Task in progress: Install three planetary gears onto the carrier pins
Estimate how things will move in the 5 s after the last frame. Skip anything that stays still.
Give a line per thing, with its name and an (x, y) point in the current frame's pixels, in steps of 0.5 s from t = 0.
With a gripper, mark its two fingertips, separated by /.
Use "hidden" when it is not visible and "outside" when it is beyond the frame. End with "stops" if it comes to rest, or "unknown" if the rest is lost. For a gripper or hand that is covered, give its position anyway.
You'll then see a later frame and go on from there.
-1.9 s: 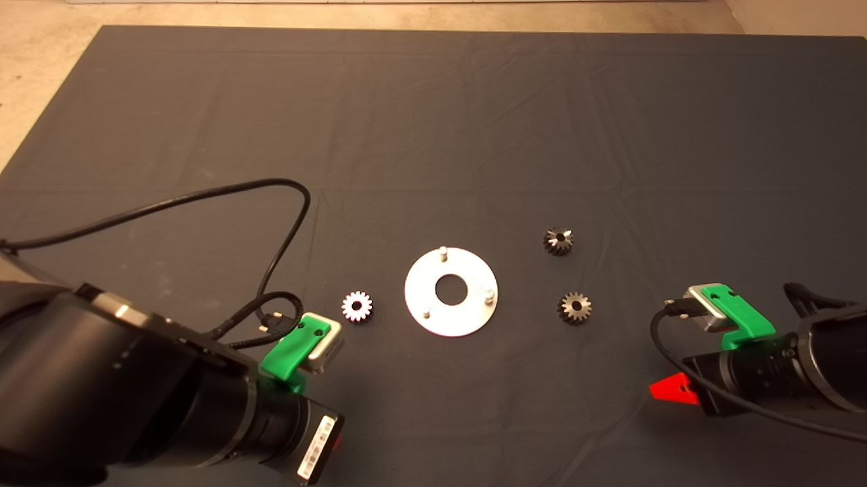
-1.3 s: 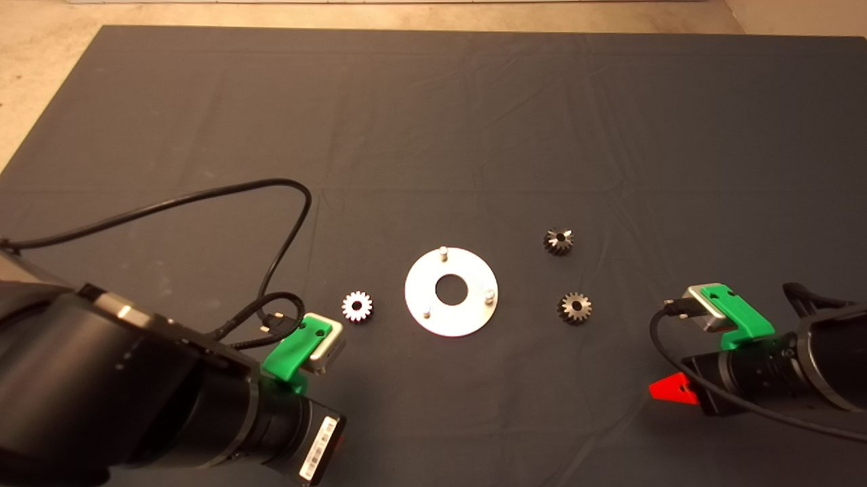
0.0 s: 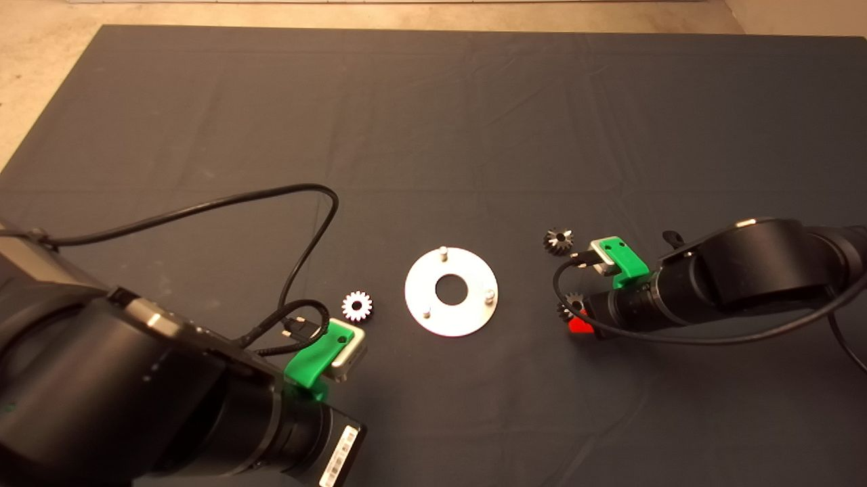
dark metal gear: (576, 308) (576, 308) (576, 308) hidden hidden hidden (568, 304) (555, 294) (543, 283) (502, 288) hidden
robot's right gripper: (575, 323)/(614, 314) (572, 318)/(610, 309) (551, 315)/(588, 306) (551, 313)/(587, 303) (555, 309)/(585, 301) (560, 315)/(583, 309) (561, 314)/(582, 308) (558, 320)/(577, 313) (550, 279)/(570, 271) (486, 305)/(505, 293) (473, 294)/(492, 283)

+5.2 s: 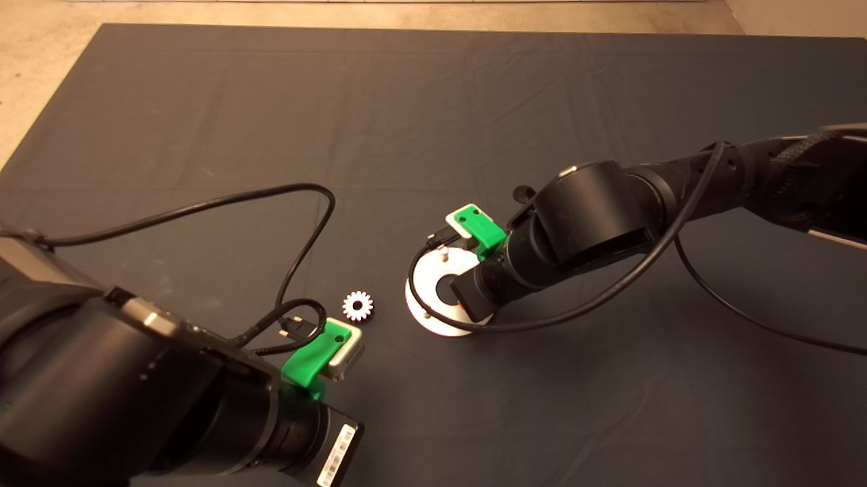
robot's right gripper: (465, 300)/(484, 288) (468, 302)/(486, 290) (473, 301)/(492, 289) (478, 308)/(496, 296) (486, 311)/(504, 300) (496, 307)/(513, 296) (495, 307)/(513, 296) (493, 305)/(510, 295) (490, 303)/(508, 292) (487, 296)/(505, 286) (487, 296)/(505, 285)

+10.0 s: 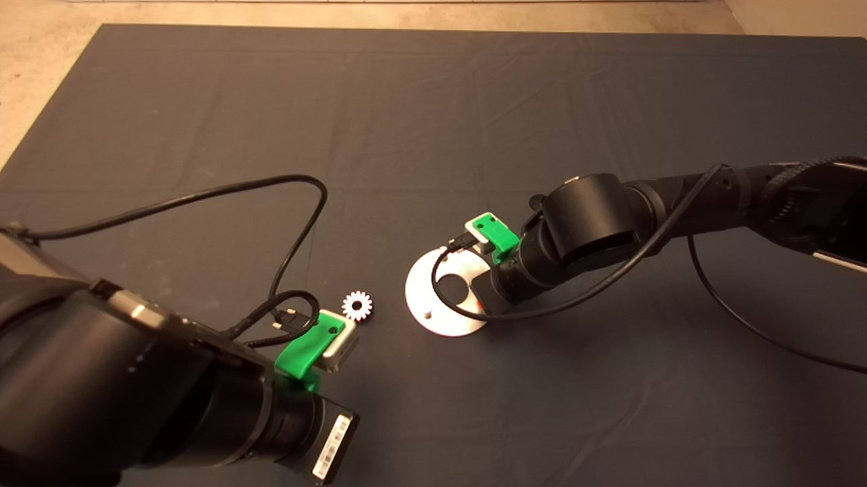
robot's right gripper: (483, 300)/(501, 290) (483, 300)/(501, 289) (482, 300)/(502, 289) (480, 301)/(504, 288) (477, 306)/(506, 288) (489, 276)/(522, 257) (517, 259)/(551, 243) (540, 249)/(574, 236) (563, 245)/(598, 234) (565, 261)/(600, 250) (561, 265)/(595, 255)

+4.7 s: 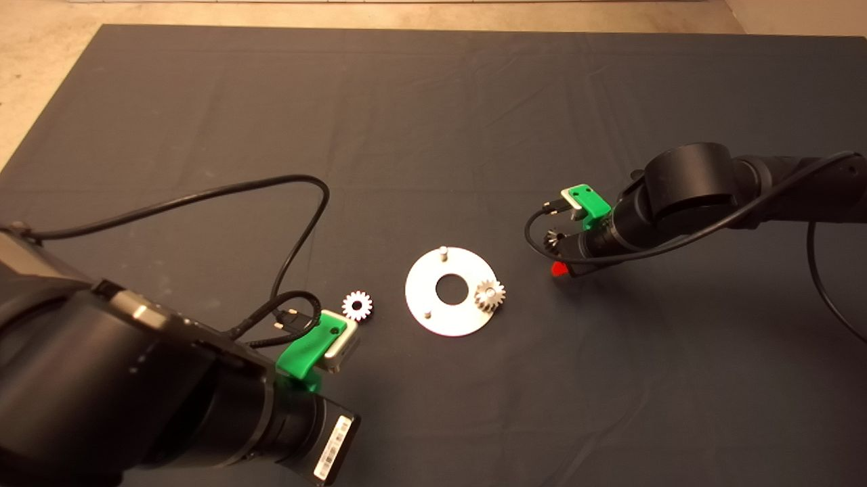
robot's right gripper: (559, 268)/(593, 258) (555, 260)/(588, 252) (542, 253)/(575, 246) (547, 246)/(579, 239) (550, 244)/(577, 237) (553, 240)/(573, 235) (554, 240)/(574, 235) (554, 243)/(572, 238) (537, 236)/(554, 230) (478, 246)/(495, 238) (466, 245)/(484, 237)

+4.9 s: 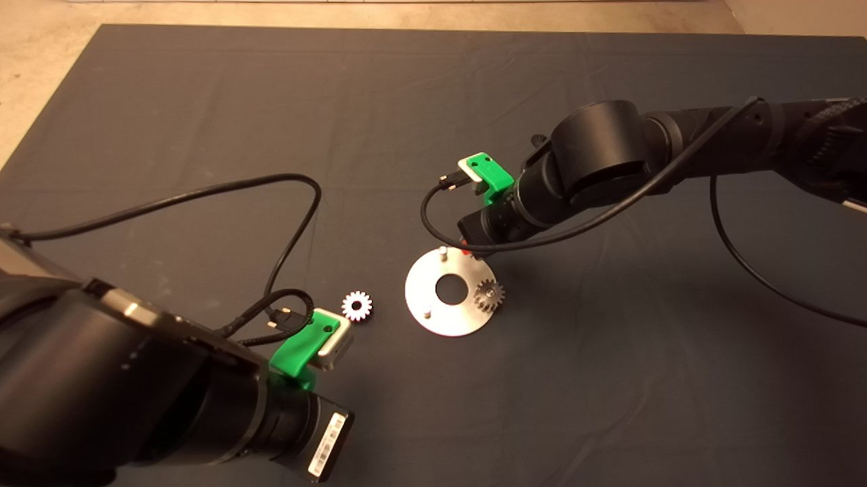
robot's right gripper: (467, 246)/(485, 238) (450, 240)/(468, 232) (447, 242)/(465, 234) (449, 258)/(466, 249) (439, 258)/(456, 249) (439, 251)/(456, 242) (438, 251)/(454, 242) (441, 251)/(457, 242) (445, 252)/(461, 243) (440, 255)/(457, 245) (439, 256)/(455, 247)

